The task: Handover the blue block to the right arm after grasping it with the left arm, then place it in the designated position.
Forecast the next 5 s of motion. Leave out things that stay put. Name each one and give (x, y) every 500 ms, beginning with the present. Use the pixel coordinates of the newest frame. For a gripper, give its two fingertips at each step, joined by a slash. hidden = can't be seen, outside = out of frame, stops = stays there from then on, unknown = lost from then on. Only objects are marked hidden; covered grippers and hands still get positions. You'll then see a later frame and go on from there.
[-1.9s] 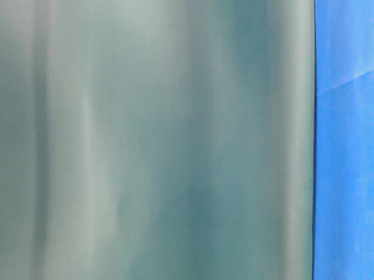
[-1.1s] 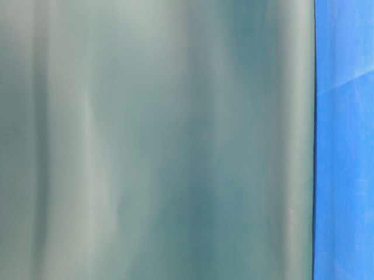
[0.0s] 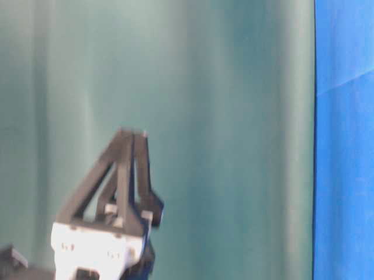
robot's left gripper: (128, 140)/(108, 140) (155, 102)/(141, 91) (232, 114)/(237, 103) (244, 126)/(254, 119) (243, 126)/(253, 119) (244, 126)/(254, 119) (252, 128)/(264, 120) (315, 134)/(346, 129) outside outside outside

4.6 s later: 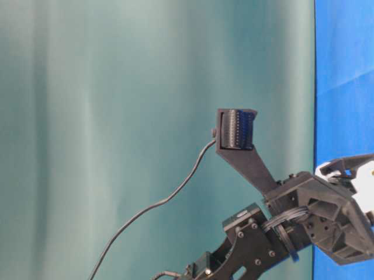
blue block: hidden hidden hidden (263, 166) (213, 169) (206, 168) (206, 168) (206, 169) (179, 176) (137, 209) (128, 215)
robot's left gripper: outside outside (372, 155)/outside (257, 157)/(265, 158) (205, 158)/(206, 160) (204, 157)/(205, 159) (203, 157)/(203, 158) (204, 158)/(204, 159) (180, 163)/(177, 166) (130, 202)/(119, 212) (123, 205)/(112, 215)

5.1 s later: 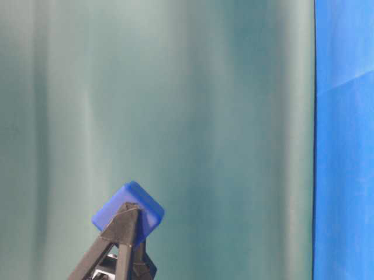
robot's right gripper: outside outside outside outside outside outside outside outside outside outside (143, 71)/(57, 91)

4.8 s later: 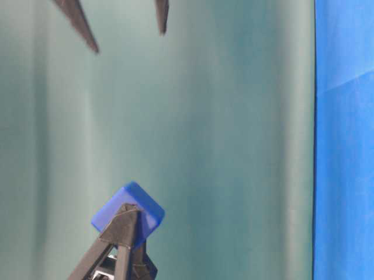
blue block: (127, 216) (127, 216) (127, 217) (126, 218) (126, 218) (129, 220) (135, 205) (142, 177) (135, 124) (133, 98) (130, 72)
robot's left gripper: (123, 205)/(111, 216) (122, 206)/(110, 218) (122, 206)/(110, 218) (122, 206)/(110, 218) (123, 207)/(110, 219) (123, 206)/(111, 219) (127, 202)/(103, 225) (124, 208)/(99, 233) (126, 209)/(101, 234) stops
robot's right gripper: (145, 26)/(58, 46) (145, 137)/(57, 156) (135, 188)/(45, 204) (133, 197)/(41, 213) (115, 207)/(69, 216) (115, 207)/(70, 217) (115, 208)/(73, 216) (131, 161)/(91, 172) (110, 71)/(71, 82) (115, 63)/(77, 74) (103, 54)/(87, 69)

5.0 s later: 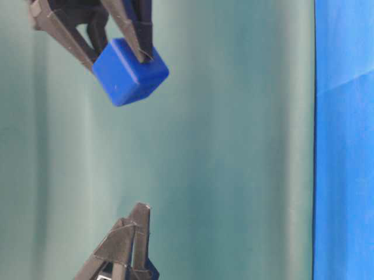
blue block: (130, 72) (139, 58) (145, 49) (146, 50) (153, 45) (171, 32) (189, 19) (200, 12) (199, 13) (242, 42) (310, 87)
robot's right gripper: (102, 54)/(88, 69) (101, 42)/(110, 53) (107, 41)/(115, 52) (107, 42)/(115, 52) (107, 42)/(115, 52) (119, 36)/(126, 45) (167, 14)/(169, 22) (168, 14)/(169, 22) (166, 14)/(168, 22) (199, 43)/(198, 51) (286, 103)/(278, 108)

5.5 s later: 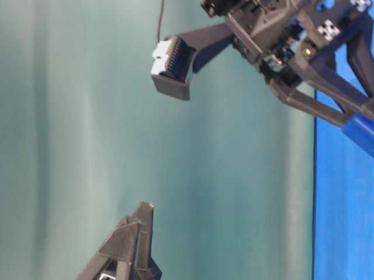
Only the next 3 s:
robot's right gripper: (337, 144)/(328, 145) (364, 164)/(353, 162) (367, 170)/(357, 169) (371, 179)/(358, 175) (368, 182)/(353, 174) (269, 136)/(268, 133) (138, 36)/(152, 45)

